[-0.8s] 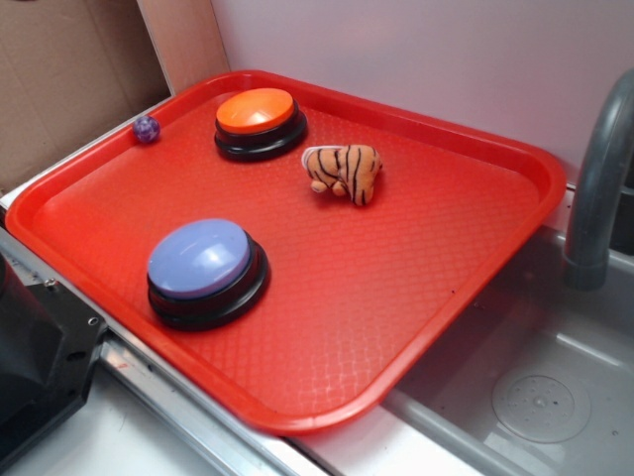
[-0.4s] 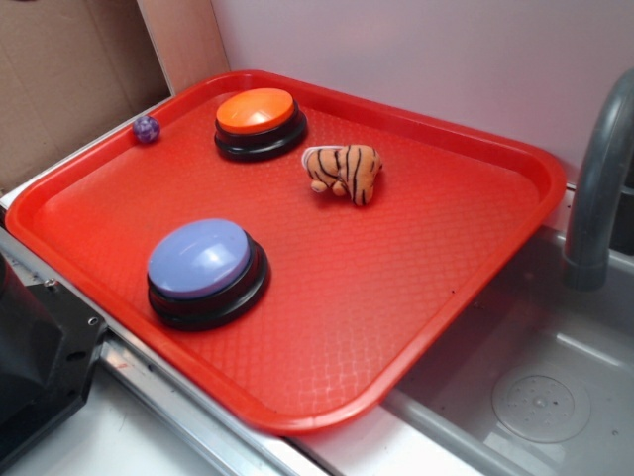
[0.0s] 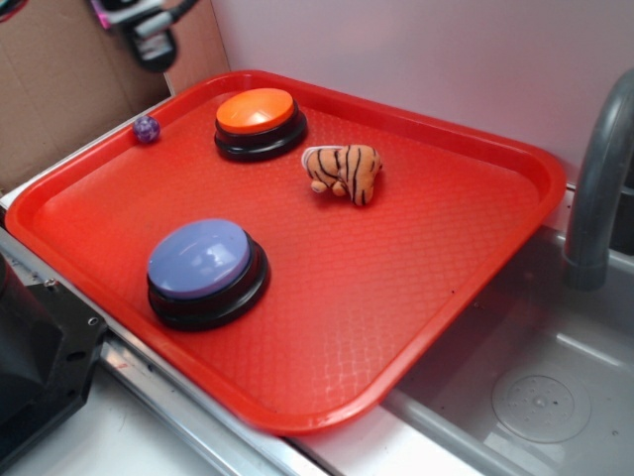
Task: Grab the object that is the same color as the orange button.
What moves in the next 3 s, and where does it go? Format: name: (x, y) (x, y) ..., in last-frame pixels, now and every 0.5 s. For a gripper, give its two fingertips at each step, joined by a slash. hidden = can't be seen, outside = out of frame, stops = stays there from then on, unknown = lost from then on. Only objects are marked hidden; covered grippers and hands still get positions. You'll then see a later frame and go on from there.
orange striped plush tiger: (344, 172) (341, 172) (338, 173) (342, 180) (305, 151) (198, 64) (123, 17)
robot's right gripper: (148, 38)/(176, 64) (312, 98)/(331, 136) (347, 147)/(363, 195) (363, 179)/(374, 229) (339, 196)/(345, 229) (202, 75)/(220, 93) (106, 24)/(132, 35)

